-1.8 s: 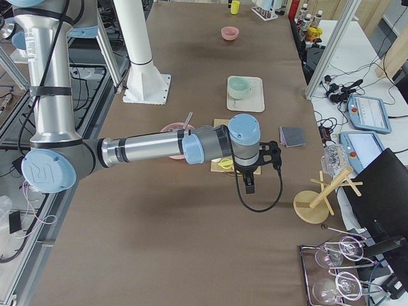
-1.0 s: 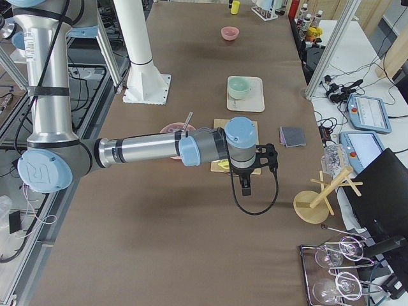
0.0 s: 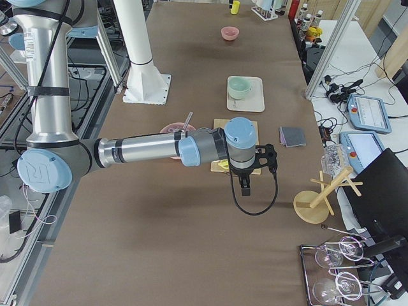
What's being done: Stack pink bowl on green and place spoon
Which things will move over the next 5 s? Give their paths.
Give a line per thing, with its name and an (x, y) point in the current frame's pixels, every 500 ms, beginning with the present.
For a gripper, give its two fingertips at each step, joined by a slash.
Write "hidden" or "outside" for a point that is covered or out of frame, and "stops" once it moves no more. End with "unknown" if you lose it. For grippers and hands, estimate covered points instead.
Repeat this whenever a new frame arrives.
small pink bowl: (229, 33) (229, 33) (229, 33) (229, 33) (229, 35) (229, 36) (241, 38) (242, 49) (240, 62) (238, 75) (239, 81)
robot's left gripper: (229, 5)/(228, 10) (231, 5)/(229, 10) (231, 8)/(229, 13) (229, 17)/(227, 21) (227, 26)/(226, 31) (227, 33)/(227, 34) (239, 35)/(239, 35) (238, 50)/(238, 51) (233, 69)/(233, 69) (234, 75)/(234, 75) (241, 73)/(240, 75)
robot's right gripper: (242, 169)/(246, 191) (242, 167)/(245, 189) (238, 166)/(241, 188) (235, 164)/(240, 184) (235, 163)/(239, 182) (235, 160)/(240, 179) (237, 153)/(241, 171) (241, 134)/(242, 150) (242, 129)/(243, 144) stops

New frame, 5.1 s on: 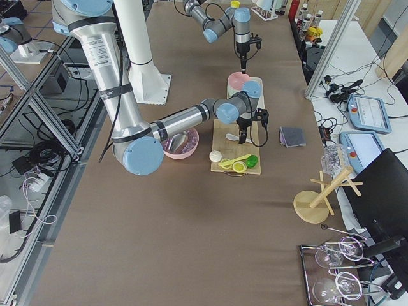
white spoon: (237, 138) (237, 138) (237, 138) hidden hidden hidden hidden (244, 87) stops
robot's left gripper: (242, 71)/(242, 75) (243, 67)/(243, 74) (243, 67)/(243, 74) (244, 66)/(244, 73) (247, 53)/(247, 60) (248, 41)/(247, 47) (248, 40)/(247, 46) (245, 35)/(243, 42) (240, 16)/(237, 22) (232, 10)/(230, 15) (231, 9)/(229, 14)
robot's right gripper: (240, 130)/(240, 144) (242, 133)/(242, 145) (242, 134)/(242, 145) (244, 137)/(244, 140) (248, 119)/(248, 120) (249, 86)/(249, 87) (247, 82)/(245, 86) (260, 109)/(257, 123) (268, 164)/(270, 183) (265, 182)/(270, 202) (264, 183)/(270, 204)

